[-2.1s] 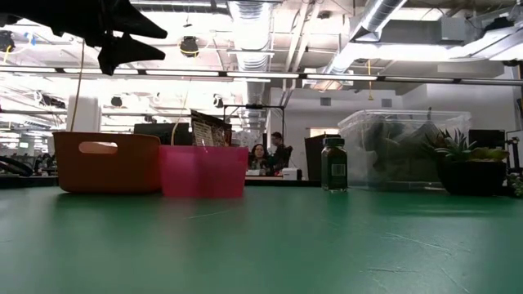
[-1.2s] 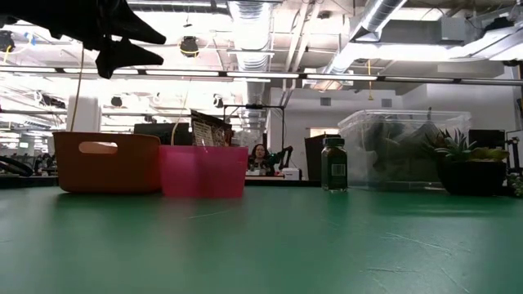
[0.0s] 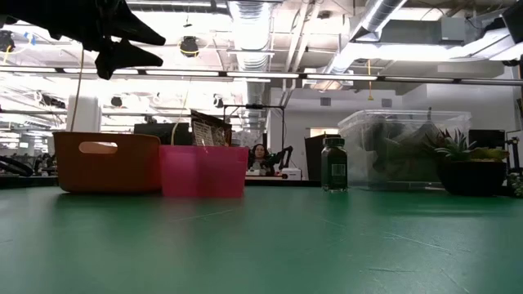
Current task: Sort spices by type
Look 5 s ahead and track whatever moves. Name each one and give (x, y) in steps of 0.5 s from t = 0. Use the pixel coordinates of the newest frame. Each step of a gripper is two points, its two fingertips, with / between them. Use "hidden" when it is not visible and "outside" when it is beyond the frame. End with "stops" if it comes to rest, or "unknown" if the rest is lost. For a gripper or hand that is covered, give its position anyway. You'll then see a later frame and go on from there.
glass spice jar with dark lid: hidden hidden (436, 123) (333, 126) (305, 106) (278, 86) (269, 79) (270, 79) (255, 96) (203, 86) (176, 113)
robot's left gripper: (163, 59)/(165, 42) (164, 57)/(165, 40) (163, 52)/(169, 44) (187, 67)/(190, 60) (225, 72)/(228, 67) (263, 75)/(269, 71) (267, 77)/(271, 76) (265, 80)/(269, 79) (248, 97)/(252, 97) (197, 89)/(204, 88) (166, 116)/(176, 117)
robot's right gripper: outside outside (412, 98)/(399, 103) (324, 114)/(318, 115) (272, 65)/(270, 64) (271, 64)/(267, 63) (273, 65)/(269, 65) (270, 53)/(267, 55) (302, 49)/(300, 54) (304, 55)/(306, 60) (303, 57)/(304, 62)

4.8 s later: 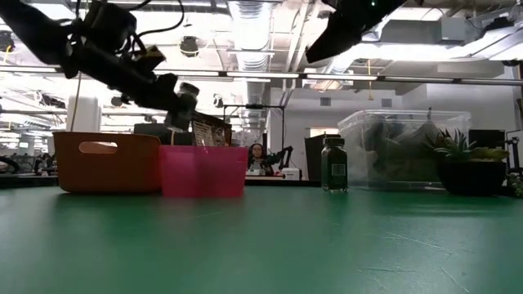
glass spice jar with dark lid: (182, 107) (167, 122) (174, 145) (174, 151) (177, 149) stops
robot's left gripper: (176, 107)/(185, 108) (161, 121)/(172, 121) (167, 143)/(178, 144) (165, 151)/(176, 152) (168, 140)/(179, 141) (174, 147)/(181, 146) (167, 154)/(177, 152) (171, 154)/(182, 154) (175, 149)/(185, 149) (166, 142)/(180, 140) (169, 154)/(186, 154)
robot's right gripper: (305, 57)/(306, 61) (297, 55)/(296, 61) (298, 72)/(299, 77) (298, 70)/(298, 75) (298, 71)/(299, 76) (300, 73)/(300, 78) (300, 73)/(300, 77) (300, 73)/(300, 77) (301, 73)/(300, 78) (307, 86)/(307, 90) (308, 79)/(306, 85)

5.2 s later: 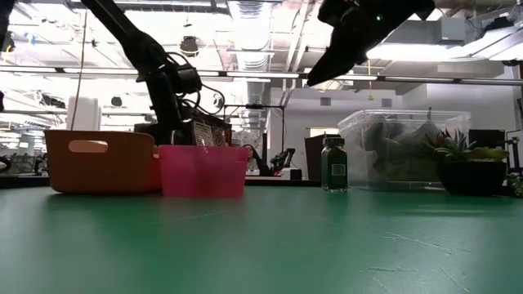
robot's left gripper: (174, 159)/(190, 159) (171, 167)/(186, 170) (168, 170)/(178, 173) (162, 171)/(176, 174) (165, 174)/(177, 175) (167, 170)/(175, 171) (178, 136)/(185, 137) (171, 128)/(180, 128) (174, 133)/(183, 133) (181, 141)/(190, 142) (179, 150)/(189, 151)

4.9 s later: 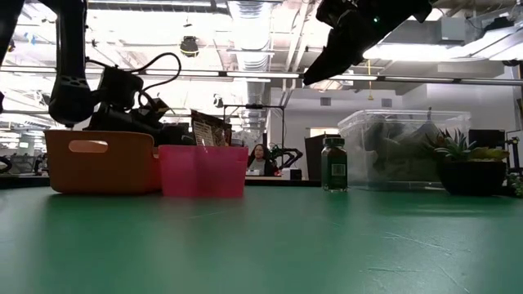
glass spice jar with dark lid: (176, 149) (176, 146) (176, 148) (176, 148) (176, 145) (177, 143) (179, 137) (182, 124) (183, 122) (176, 134) (177, 125)
robot's left gripper: (180, 147)/(190, 148) (178, 143)/(189, 144) (173, 144)/(185, 146) (176, 145)/(187, 148) (174, 132)/(185, 134) (177, 130)/(187, 132) (183, 124)/(192, 127) (185, 103)/(193, 105) (185, 109)/(192, 111) (177, 116)/(184, 119) (183, 104)/(189, 106)
robot's right gripper: (303, 78)/(302, 83) (303, 78)/(302, 83) (303, 78)/(302, 83) (303, 78)/(302, 83) (251, 69)/(255, 73) (205, 91)/(213, 94) (201, 107)/(210, 110) (199, 105)/(207, 106) (182, 90)/(186, 91) (204, 95)/(208, 96) (207, 101)/(210, 103)

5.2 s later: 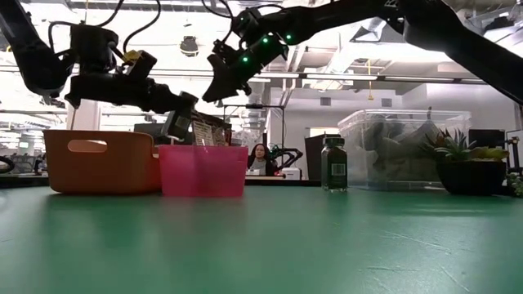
glass spice jar with dark lid: (180, 116) (182, 114) (187, 111) (193, 111) (193, 111) (193, 111) (187, 121) (174, 143) (170, 157) (169, 164) (169, 164)
robot's left gripper: (184, 99)/(191, 102) (184, 101)/(191, 103) (188, 95)/(194, 97) (188, 95)/(194, 97) (188, 94)/(194, 96) (188, 94)/(193, 96) (182, 103)/(189, 105) (170, 126)/(178, 127) (168, 145)/(179, 144) (162, 154)/(177, 154) (163, 144)/(179, 143)
robot's right gripper: (204, 98)/(207, 100) (194, 86)/(197, 88) (194, 89)/(197, 91) (189, 86)/(192, 88) (187, 84)/(190, 86) (189, 86)/(192, 88) (204, 93)/(206, 95) (215, 68)/(218, 70) (218, 47)/(220, 49) (221, 52)/(223, 54) (234, 48)/(236, 51)

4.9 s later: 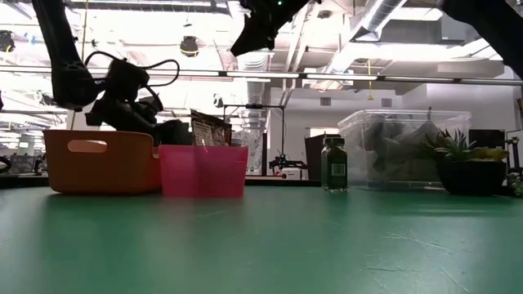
green spice jar with barcode label: (334, 165) (334, 165) (334, 165) (334, 165) (335, 165) (335, 165) (316, 144) (283, 108) (256, 82) (247, 76) (245, 72)
robot's left gripper: (163, 147)/(178, 146) (173, 117)/(186, 118) (175, 95)/(183, 96) (174, 93)/(184, 95) (175, 76)/(186, 78) (174, 81)/(185, 84) (177, 84)/(186, 87) (183, 86)/(190, 85) (209, 86)/(216, 84) (239, 75)/(247, 80) (245, 76)/(251, 80)
robot's right gripper: (231, 52)/(232, 54) (266, 25)/(267, 28) (303, 31)/(303, 34) (336, 112)/(333, 113) (335, 126)/(327, 127) (339, 152)/(331, 150) (346, 151)/(340, 151) (299, 97)/(294, 95) (261, 69)/(257, 66) (257, 65)/(253, 63) (254, 62)/(251, 61)

